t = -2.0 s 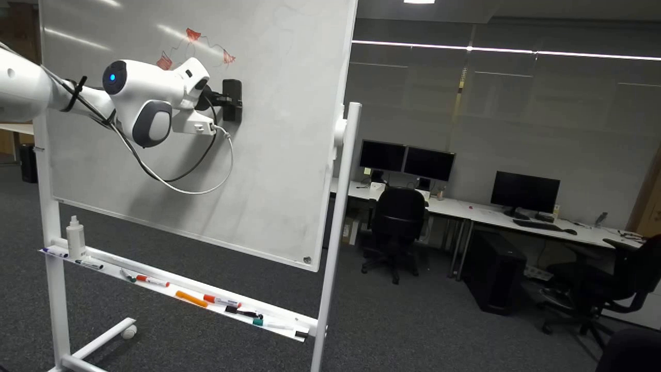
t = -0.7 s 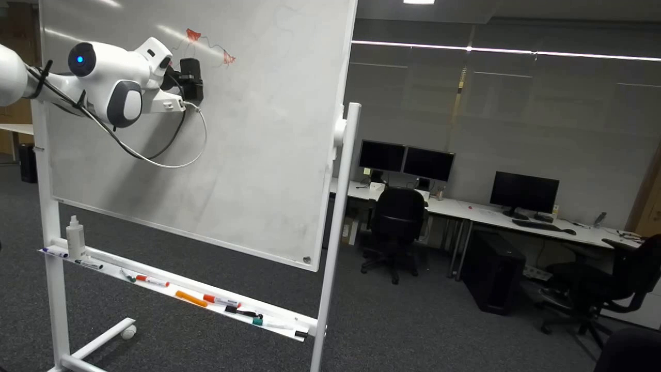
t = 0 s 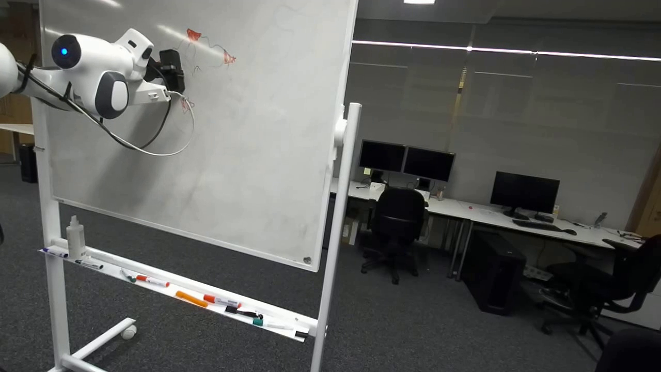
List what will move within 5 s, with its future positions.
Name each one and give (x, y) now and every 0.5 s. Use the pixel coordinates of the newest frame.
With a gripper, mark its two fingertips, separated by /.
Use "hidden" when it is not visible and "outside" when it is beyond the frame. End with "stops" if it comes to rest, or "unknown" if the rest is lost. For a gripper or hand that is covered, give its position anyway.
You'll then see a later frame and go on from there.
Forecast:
black whiteboard eraser: (172, 71) (186, 64) (199, 56) (217, 55) (215, 54) (199, 53) (194, 54) (206, 53) (219, 53) (236, 56) (232, 60)
gripper: (182, 72)/(168, 74) (186, 66)/(173, 68) (209, 57)/(196, 59) (227, 55)/(214, 58) (224, 55)/(211, 57) (207, 54)/(194, 57) (202, 54)/(190, 57) (206, 54)/(193, 56) (230, 54)/(218, 56) (247, 59)/(235, 61) (247, 61)/(235, 62)

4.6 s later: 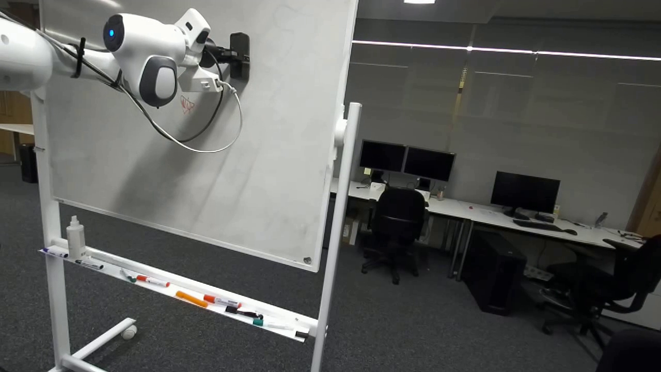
black whiteboard eraser: (240, 57) (230, 61) (221, 65) (212, 71) (205, 77) (213, 81) (222, 85) (229, 87) (206, 80) (189, 79) (188, 79)
gripper: (249, 60)/(236, 61) (246, 62)/(234, 63) (232, 68)/(219, 69) (218, 76)/(206, 77) (214, 79)/(201, 80) (218, 81)/(205, 81) (237, 90)/(224, 89) (238, 92)/(225, 91) (216, 83)/(203, 83) (196, 80)/(183, 80) (198, 81)/(185, 81)

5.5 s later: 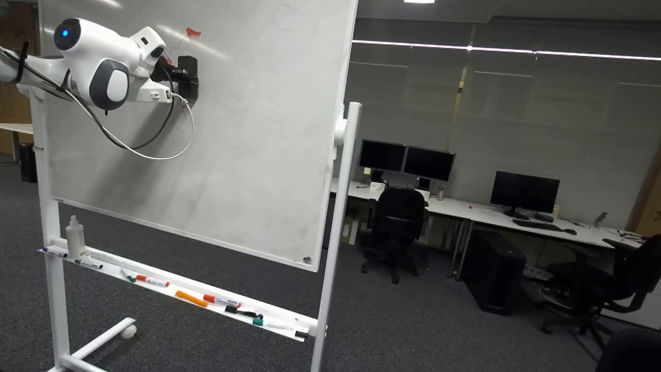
black whiteboard eraser: (188, 77) (188, 77) (184, 69) (183, 55) (182, 43) (183, 38) (191, 33) (197, 29) (193, 29) (179, 32) (162, 41)
gripper: (198, 81)/(185, 81) (198, 81)/(185, 81) (194, 72)/(181, 73) (193, 56)/(180, 57) (193, 44)/(179, 46) (194, 40)/(180, 41) (199, 35)/(186, 36) (214, 30)/(201, 32) (212, 31)/(199, 32) (189, 34)/(175, 36) (173, 43)/(159, 45)

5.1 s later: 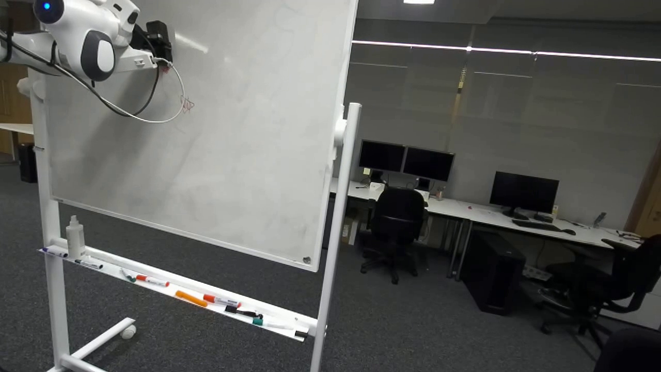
black whiteboard eraser: (159, 43) (149, 58) (149, 60) (159, 57) (170, 54) (165, 55) (150, 62) (144, 66) (155, 68) (167, 70) (177, 78)
gripper: (170, 46)/(157, 48) (160, 60)/(146, 63) (159, 62)/(145, 64) (171, 57)/(158, 60) (181, 54)/(168, 58) (176, 55)/(164, 59) (158, 64)/(145, 68) (152, 67)/(140, 71) (168, 67)/(155, 71) (178, 71)/(165, 73) (186, 80)/(173, 81)

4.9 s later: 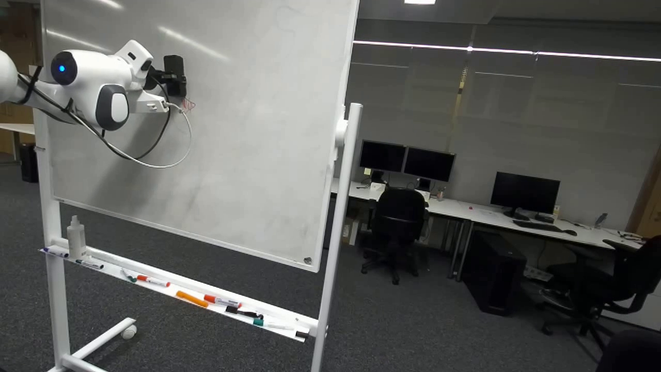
black whiteboard eraser: (176, 76) (184, 90) (191, 95) (198, 97) (205, 100) (202, 103) (178, 109) (154, 115) (146, 105) (147, 87) (147, 70)
gripper: (185, 79)/(172, 79) (195, 94)/(182, 94) (201, 99)/(188, 98) (217, 105)/(205, 103) (220, 106)/(207, 105) (214, 106)/(201, 104) (186, 110)/(172, 109) (160, 118)/(145, 119) (154, 116)/(140, 117) (167, 90)/(153, 94) (163, 74)/(150, 80)

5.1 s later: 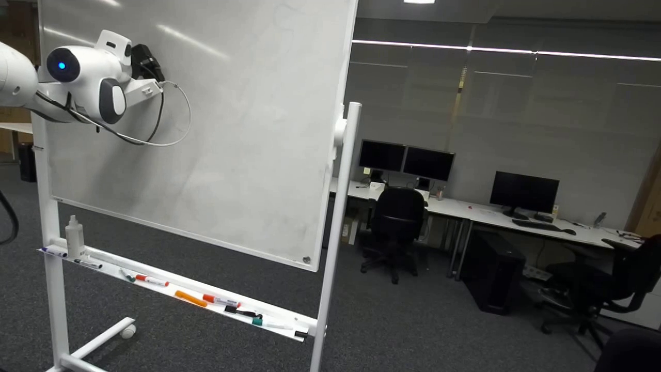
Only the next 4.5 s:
black whiteboard eraser: (148, 65) (140, 52) (150, 59) (159, 79) (167, 101) (172, 118) (165, 116) (157, 113) (159, 109) (169, 104)
gripper: (158, 66)/(145, 72) (149, 50)/(137, 57) (161, 57)/(149, 64) (166, 94)/(152, 100) (169, 122)/(155, 127) (189, 119)/(175, 122) (192, 114)/(178, 117) (170, 112)/(156, 115) (169, 104)/(155, 108) (180, 101)/(166, 105)

